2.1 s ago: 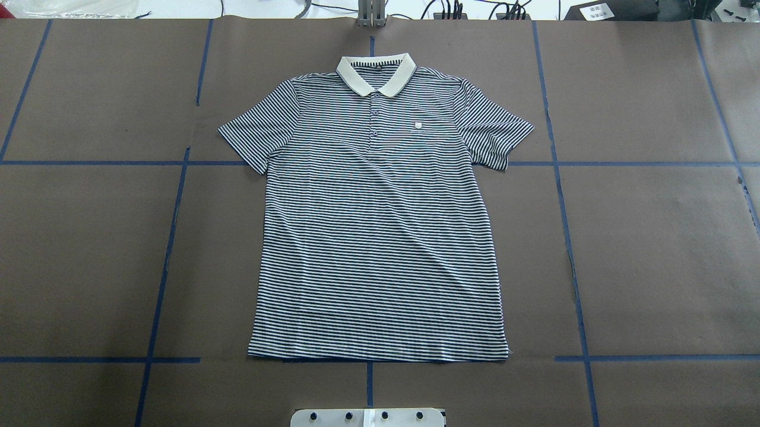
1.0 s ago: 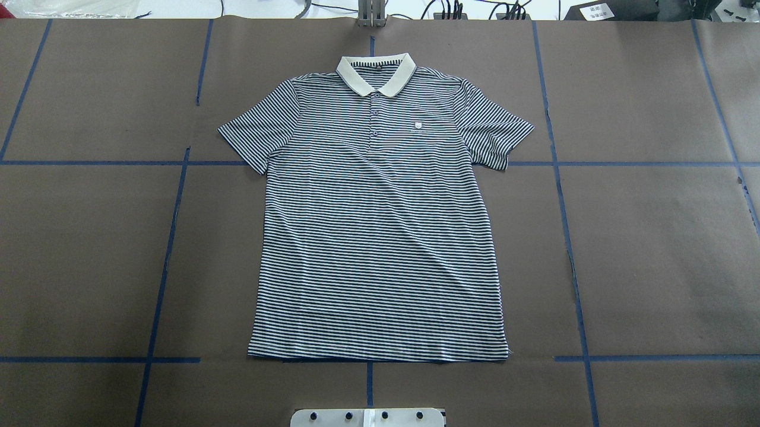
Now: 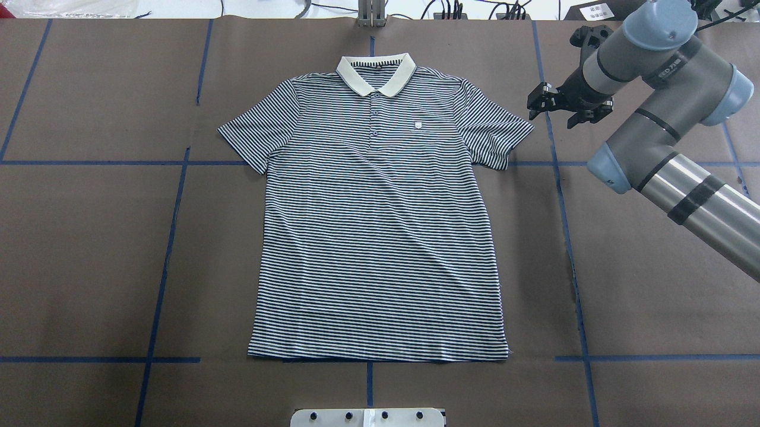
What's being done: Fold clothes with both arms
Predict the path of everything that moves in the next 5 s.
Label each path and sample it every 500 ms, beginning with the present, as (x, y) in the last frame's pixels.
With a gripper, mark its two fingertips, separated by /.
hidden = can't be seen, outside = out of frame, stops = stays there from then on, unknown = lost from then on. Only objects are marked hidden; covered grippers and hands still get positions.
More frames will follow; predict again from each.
robot's left gripper: outside outside outside outside outside outside outside outside outside outside (73, 130)/(113, 123)
robot's right gripper: (531, 118)/(567, 126) (514, 115)/(545, 123) (516, 121)/(542, 127) (520, 125)/(542, 131) (524, 128)/(536, 131) (520, 123)/(520, 123) (477, 112)/(477, 112) (436, 111)/(436, 111) (420, 115)/(422, 116) (401, 104)/(426, 112) (417, 103)/(456, 116)

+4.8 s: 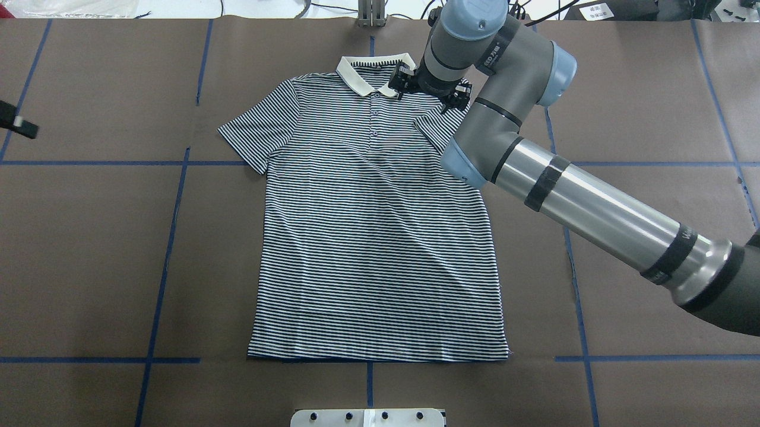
robot's left gripper: outside/(32, 137) (143, 120)/(182, 111) (200, 123)/(233, 116) (212, 132)/(239, 127) (213, 131)/(237, 127) (220, 134)/(236, 131) (247, 120)/(247, 120) (291, 114)/(292, 114) (307, 121)/(308, 120) (308, 123)/(312, 121) (293, 129)/(320, 118)
robot's right gripper: (402, 98)/(440, 110) (448, 111)/(487, 126) (496, 129)/(536, 145) (505, 134)/(545, 151) (505, 135)/(545, 151) (504, 135)/(544, 151) (503, 136)/(543, 153) (502, 138)/(542, 154) (497, 139)/(537, 155) (484, 148)/(525, 162) (455, 217)/(497, 235)

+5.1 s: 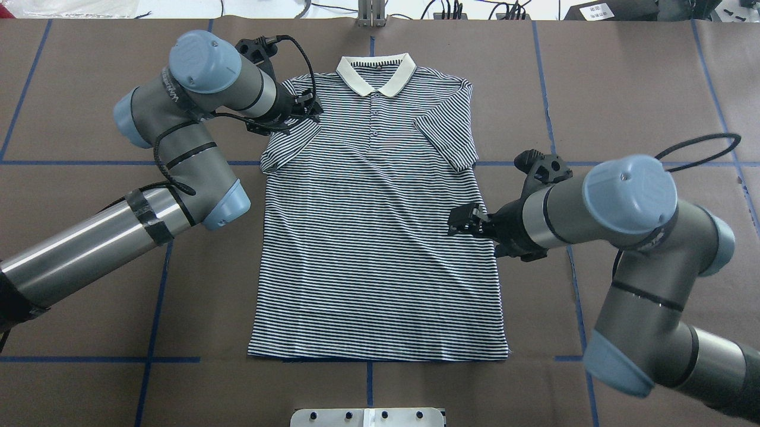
robot's left gripper: (290, 131)/(317, 120) (280, 142)/(308, 131) (279, 142)/(309, 130) (279, 142)/(309, 130) (278, 143)/(308, 131) (275, 144)/(305, 133) (274, 145)/(303, 133) (274, 184)/(306, 170) (255, 303)/(288, 288) (233, 348)/(266, 334) (233, 359)/(264, 347)
robot's right gripper: (451, 231)/(493, 250) (446, 307)/(482, 331) (468, 316)/(499, 337) (492, 330)/(523, 351) (492, 346)/(521, 364) (496, 350)/(512, 361) (504, 350)/(504, 350) (503, 344)/(504, 344) stops

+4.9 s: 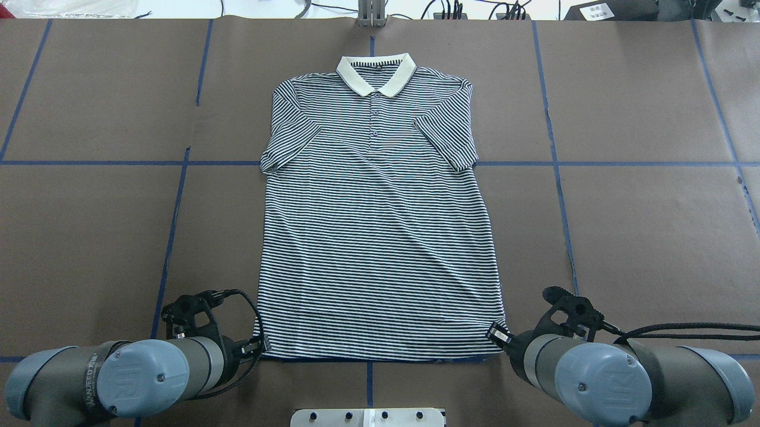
striped polo shirt: (376, 216) (376, 216) (376, 216) (376, 229) (376, 246) (375, 237) (374, 205) (374, 186) (373, 178) stops
robot's left gripper: (232, 358)/(264, 346) (242, 359)/(267, 350) (255, 355)/(257, 354) (257, 354)/(258, 353) (244, 399)/(245, 399) (249, 360)/(249, 360) (259, 240)/(259, 239) (257, 164)/(258, 164) (259, 140)/(259, 140) (257, 133)/(257, 133) (255, 128)/(255, 127)
robot's right gripper: (505, 344)/(506, 344) (506, 344)/(507, 344) (506, 344)/(507, 344) (507, 347)/(508, 348) (521, 381)/(522, 381) (515, 329)/(516, 329) (494, 244)/(495, 245) (489, 173)/(490, 173) (479, 134)/(479, 134) (466, 121)/(467, 121) (466, 118)/(467, 118)

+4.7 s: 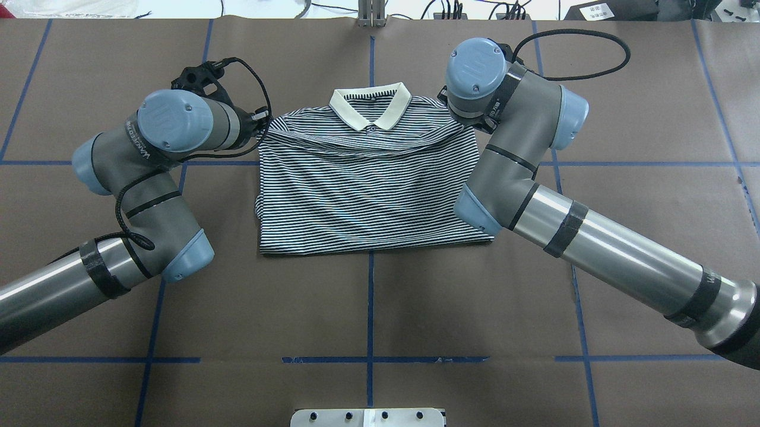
robot's left gripper: (256, 132)/(257, 132) (254, 126)/(254, 126) (254, 123)/(254, 123) (254, 118)/(254, 118) (250, 113)/(251, 113) (244, 115)/(244, 115) stops
robot's right gripper: (465, 120)/(465, 120) (468, 117)/(468, 118) (468, 115)/(469, 116) (467, 113)/(467, 114) (473, 115)/(474, 116) (476, 113)/(477, 114) (479, 118)/(479, 119) (468, 115)/(479, 122) (459, 115)/(473, 124) (469, 140)/(488, 155) (466, 166)/(487, 183)

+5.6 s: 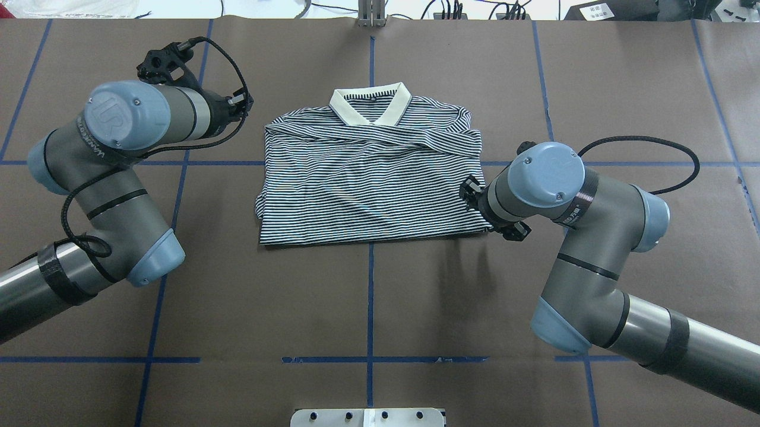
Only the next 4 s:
striped polo shirt: (373, 171) (373, 171) (373, 171) (373, 171) (387, 193) (430, 265) (436, 286) (437, 293) (437, 293)
robot's left gripper: (238, 116)/(245, 112) (238, 115)/(245, 111) (237, 114)/(244, 110) (236, 112)/(243, 108) (242, 117)/(249, 113) (274, 153)/(281, 149) (299, 225)/(312, 217) (296, 289)/(312, 278) (292, 299)/(310, 288)
robot's right gripper: (469, 207)/(490, 226) (470, 211)/(492, 231) (473, 215)/(495, 234) (481, 224)/(484, 227) (489, 248)/(490, 249) (523, 366)/(524, 367) (516, 382)/(544, 399) (506, 312)/(555, 348) (508, 303)/(556, 340)

